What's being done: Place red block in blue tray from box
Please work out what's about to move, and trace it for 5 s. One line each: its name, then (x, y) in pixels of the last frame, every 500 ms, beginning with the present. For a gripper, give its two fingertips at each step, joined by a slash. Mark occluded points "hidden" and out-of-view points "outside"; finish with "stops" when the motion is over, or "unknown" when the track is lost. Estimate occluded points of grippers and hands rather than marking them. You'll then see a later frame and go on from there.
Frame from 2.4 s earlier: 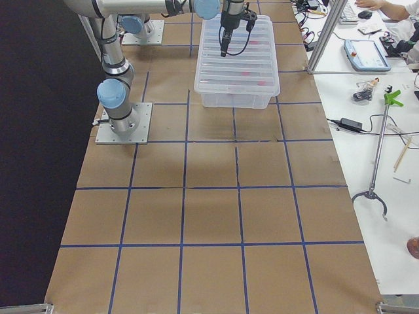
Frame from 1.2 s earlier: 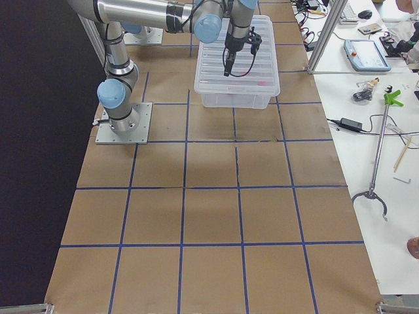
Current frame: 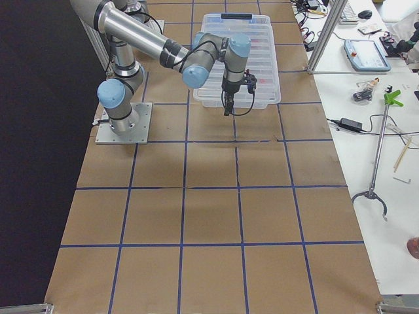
clear ribbed plastic lid: (237, 61) (237, 73) (237, 80) stops
left gripper: (225, 115)/(228, 115) (225, 129)/(228, 129) (225, 126)/(228, 126) (224, 84)/(227, 84) (223, 61)/(226, 62) (223, 53)/(226, 54) (224, 55)/(227, 56) (225, 56)/(227, 57) (225, 57)/(228, 57) (225, 57)/(228, 57) (223, 85)/(225, 85)

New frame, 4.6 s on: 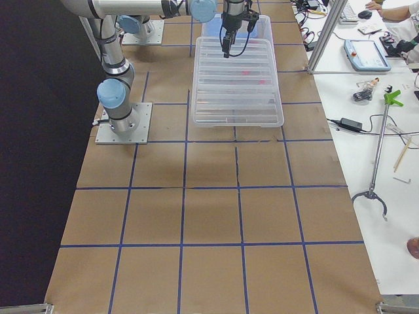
clear ribbed plastic lid: (237, 80) (237, 80) (237, 80) (237, 80) (237, 80) (237, 76) (237, 68) (236, 60) (237, 52) (238, 43) (239, 34)
left gripper: (225, 58)/(228, 58) (222, 89)/(225, 89) (220, 120)/(222, 120) (217, 151)/(219, 151) (214, 149)/(217, 149) (216, 141)/(218, 141) (219, 131)/(222, 131) (222, 120)/(226, 121) (227, 105)/(230, 105) (232, 86)/(235, 86) (237, 67)/(240, 66)

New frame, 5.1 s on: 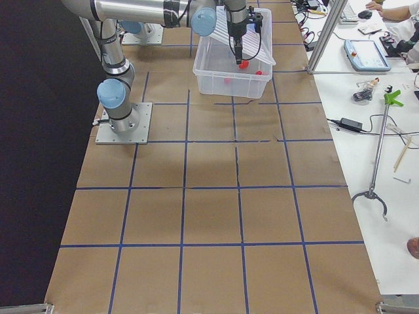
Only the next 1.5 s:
clear ribbed plastic lid: (240, 33) (236, 37) (233, 41) (232, 41)
left gripper: (238, 64)/(240, 63) (245, 59)/(248, 59) (253, 54)/(256, 54) (240, 52)/(243, 52)

